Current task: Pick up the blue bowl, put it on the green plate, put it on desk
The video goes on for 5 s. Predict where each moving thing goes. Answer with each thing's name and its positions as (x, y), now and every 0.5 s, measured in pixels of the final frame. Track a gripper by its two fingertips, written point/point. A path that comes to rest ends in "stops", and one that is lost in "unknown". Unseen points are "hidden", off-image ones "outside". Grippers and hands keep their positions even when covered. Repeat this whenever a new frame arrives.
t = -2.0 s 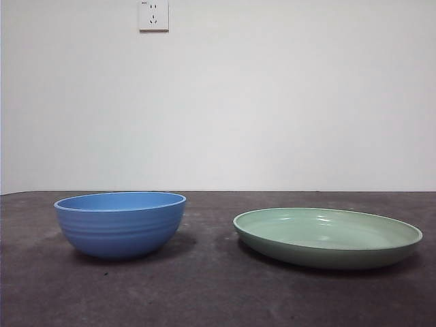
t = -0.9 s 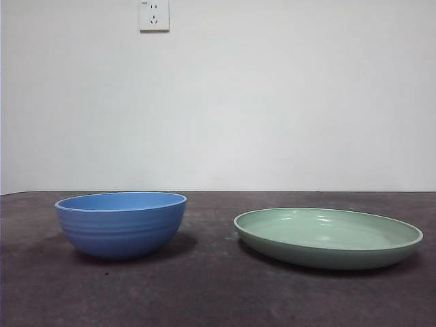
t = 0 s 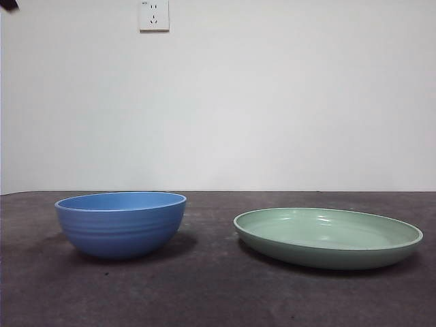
blue bowl: (120, 225) (120, 225) (120, 225) (120, 225) (121, 225) (118, 223) (147, 156) (223, 96) (292, 139) (323, 206) (331, 216)
left gripper: (15, 10)/(65, 0) (21, 119)/(76, 92) (50, 165)/(103, 154) (50, 201)/(100, 194) (59, 214)/(86, 213) (67, 214)/(79, 216) (100, 150)/(110, 151) (174, 99)/(182, 98) (239, 139)/(247, 139) (268, 201)/(275, 201) (259, 213)/(285, 208)

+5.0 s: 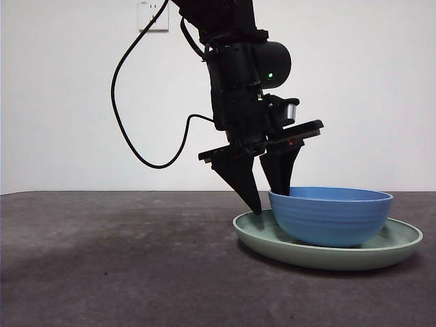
blue bowl: (331, 216) (331, 216) (331, 216) (331, 216) (331, 216) (331, 216) (331, 216) (331, 216) (329, 216) (298, 199) (244, 174)
green plate: (328, 238) (328, 238) (328, 238) (328, 238) (328, 238) (328, 238) (328, 238) (328, 238) (328, 238) (297, 223) (240, 196)
left gripper: (258, 213)/(285, 208) (255, 135)/(285, 127) outside outside (78, 69)/(99, 28) (83, 66)/(104, 26) stops
right gripper: outside outside outside outside outside (428, 112)/(435, 130) (408, 180)/(429, 193) (397, 215)/(417, 220) (394, 227)/(405, 230) (364, 204)/(369, 207) (309, 181)/(313, 184)

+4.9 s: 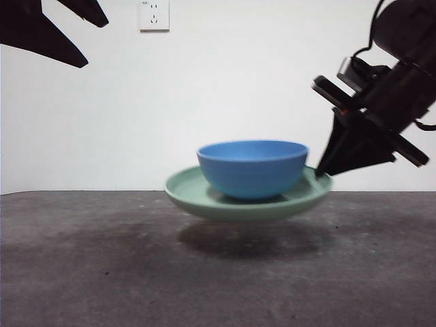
blue bowl: (253, 170) (224, 186) (221, 209) stops
green plate: (249, 192) (217, 207) (213, 230) stops
left gripper: (85, 65)/(106, 25) (85, 65)/(106, 25) (85, 65)/(106, 25) (85, 65)/(106, 25) (84, 65)/(105, 25) (84, 65)/(105, 25) (86, 60)/(102, 31) (91, 50)/(96, 43) (91, 50)/(96, 43) outside outside
right gripper: (317, 175)/(322, 178) (287, 194)/(291, 199) (278, 205)/(294, 217) (291, 112)/(313, 130) (335, 57)/(361, 87) (361, 48)/(388, 83) (368, 53)/(387, 79) (373, 63)/(379, 69) stops

